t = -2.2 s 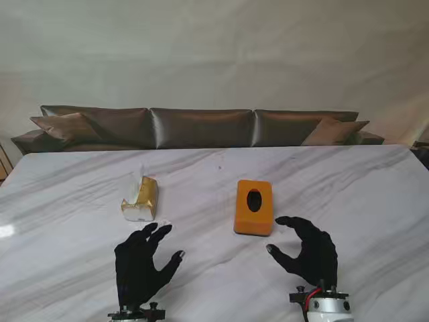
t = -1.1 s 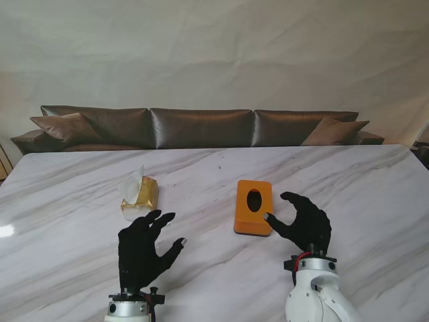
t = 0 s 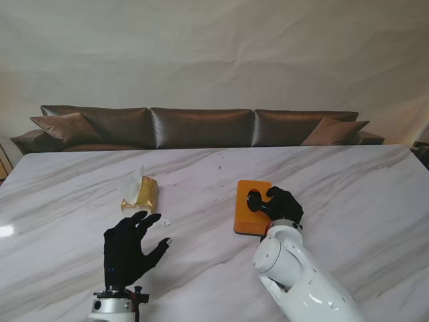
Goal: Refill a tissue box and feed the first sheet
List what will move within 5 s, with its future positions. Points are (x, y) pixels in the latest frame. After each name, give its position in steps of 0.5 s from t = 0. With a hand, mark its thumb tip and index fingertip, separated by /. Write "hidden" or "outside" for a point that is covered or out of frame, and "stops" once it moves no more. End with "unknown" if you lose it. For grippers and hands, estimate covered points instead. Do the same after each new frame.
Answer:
orange tissue box cover: (254, 207) (249, 209) (244, 212) (224, 226) (207, 242) (204, 252) (205, 247) stops
black tissue box base: (253, 213) (248, 215) (243, 218) (224, 231) (207, 248) (204, 256) (205, 252) stops
right robot hand: (249, 199)/(267, 194) (245, 203)/(262, 193) (241, 207)/(258, 192) (221, 221)/(231, 201) (203, 237)/(209, 214) (197, 245)/(198, 222) (200, 243)/(195, 217) (207, 243)/(197, 211) (208, 249)/(201, 213) (203, 264)/(200, 230) (196, 274)/(192, 239)

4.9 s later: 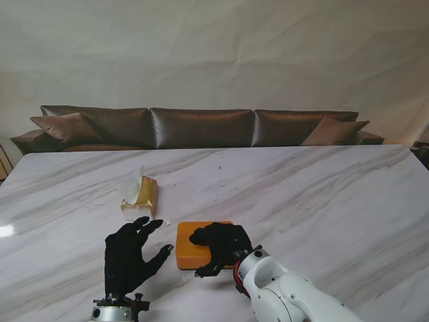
orange tissue box cover: (206, 245) (206, 245) (206, 245) (206, 246) (209, 252) (212, 256) (213, 251) (225, 235) (222, 222) (222, 220) (221, 230)
black tissue box base: (206, 250) (206, 250) (206, 250) (206, 252) (209, 257) (212, 261) (213, 257) (222, 242) (214, 229) (209, 226) (206, 232)
left robot hand: (172, 247)/(162, 221) (170, 248)/(160, 223) (167, 249)/(158, 224) (167, 250)/(157, 226) (164, 251)/(155, 227) (163, 253)/(153, 228) (169, 248)/(160, 223) (179, 237)/(170, 210) (195, 238)/(180, 200) (202, 237)/(192, 197) (208, 243)/(203, 200)
right robot hand: (196, 274)/(192, 239) (196, 273)/(192, 239) (196, 271)/(192, 239) (197, 274)/(192, 241) (201, 282)/(194, 247) (207, 280)/(197, 251) (213, 277)/(199, 246) (219, 258)/(216, 226) (211, 238)/(225, 210) (209, 235)/(232, 214) (208, 245)/(234, 225)

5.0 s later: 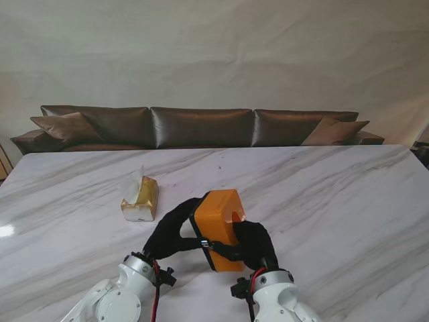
orange tissue box cover: (221, 230) (219, 237) (215, 242) (208, 244) (211, 243) (213, 244) (212, 248) (210, 245) (208, 239) (205, 236) (202, 236)
black tissue box base: (206, 232) (202, 236) (198, 238) (190, 241) (193, 241) (196, 242) (196, 243) (194, 241) (190, 237) (188, 235) (185, 238)
left robot hand: (208, 243)/(203, 200) (202, 253)/(202, 211) (195, 255)/(201, 222) (190, 258)/(196, 227) (194, 260)/(205, 212) (197, 262)/(211, 202) (195, 266)/(209, 214) (194, 262)/(207, 215) (197, 259)/(198, 217) (198, 256)/(195, 217) (197, 255)/(192, 217)
right robot hand: (208, 245)/(234, 225) (204, 258)/(231, 235) (199, 265)/(228, 240) (192, 268)/(223, 242) (194, 265)/(224, 241) (195, 265)/(226, 241) (192, 274)/(225, 248) (191, 270)/(223, 245) (192, 266)/(221, 237) (192, 265)/(219, 233) (190, 265)/(216, 233)

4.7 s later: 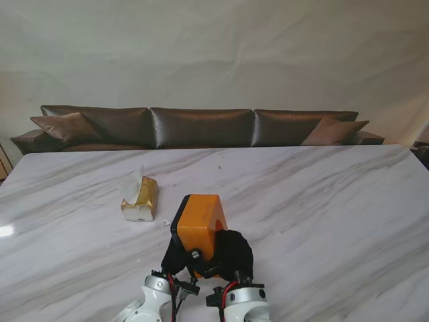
orange tissue box cover: (203, 235) (201, 237) (200, 238) (209, 237) (224, 233) (233, 231) (239, 229) (242, 229) (243, 229) stops
black tissue box base: (186, 236) (184, 239) (182, 242) (183, 243) (181, 244) (176, 242) (180, 238) (182, 245) (191, 250) (198, 248) (202, 255)
left robot hand: (197, 254)/(194, 217) (197, 256)/(191, 217) (197, 257)/(188, 217) (201, 261)/(190, 217) (200, 264)/(193, 220) (197, 261)/(188, 218) (199, 259)/(190, 214) (199, 269)/(190, 222) (208, 275)/(200, 228) (214, 272)/(202, 226) (205, 271)/(208, 228)
right robot hand: (191, 264)/(217, 233) (190, 266)/(215, 233) (189, 268)/(213, 233) (195, 264)/(221, 232) (205, 258)/(233, 231) (213, 256)/(243, 229) (217, 255)/(250, 229) (219, 254)/(255, 229) (219, 253)/(256, 229) stops

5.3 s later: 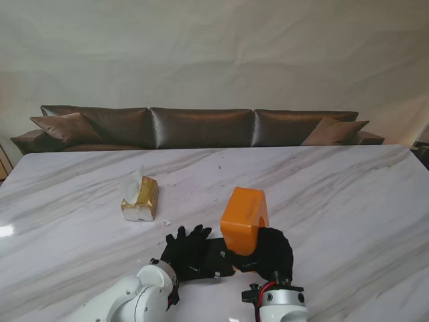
orange tissue box cover: (246, 229) (240, 228) (231, 223) (231, 219) (230, 223) (232, 227) (230, 227) (223, 226) (221, 223) (223, 223) (224, 221)
left robot hand: (200, 270)/(210, 229) (202, 259)/(212, 211) (212, 250)/(212, 208) (212, 250)/(214, 213) (217, 250)/(221, 211) (215, 252)/(224, 213) (212, 257)/(220, 217) (205, 261)/(209, 224) (204, 259)/(203, 222) (203, 257)/(199, 216) (201, 254)/(195, 212)
right robot hand: (222, 254)/(259, 229) (216, 248)/(254, 225) (208, 237)/(243, 217) (208, 232)/(243, 213) (206, 235)/(241, 219) (209, 238)/(245, 229) (207, 235)/(243, 232) (201, 238)/(234, 233) (200, 246)/(230, 233) (205, 251)/(231, 233) (206, 255)/(230, 232)

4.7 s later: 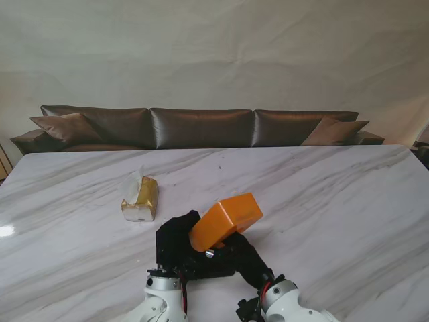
orange tissue box cover: (225, 222) (223, 219) (214, 217) (202, 210) (192, 200) (195, 188) (203, 191) (207, 197) (211, 200) (215, 200) (216, 200)
left robot hand: (202, 256)/(198, 214) (200, 252)/(194, 211) (197, 250)/(184, 211) (192, 240)/(176, 204) (186, 227)/(170, 194) (186, 211)/(180, 179) (192, 212)/(190, 181) (194, 216)/(196, 186) (199, 220)/(202, 191) (203, 221)/(206, 194) (204, 220)/(206, 198)
right robot hand: (208, 253)/(232, 233) (204, 256)/(229, 231) (198, 259)/(218, 229) (213, 261)/(226, 229) (228, 262)/(236, 228) (241, 261)/(250, 229) stops

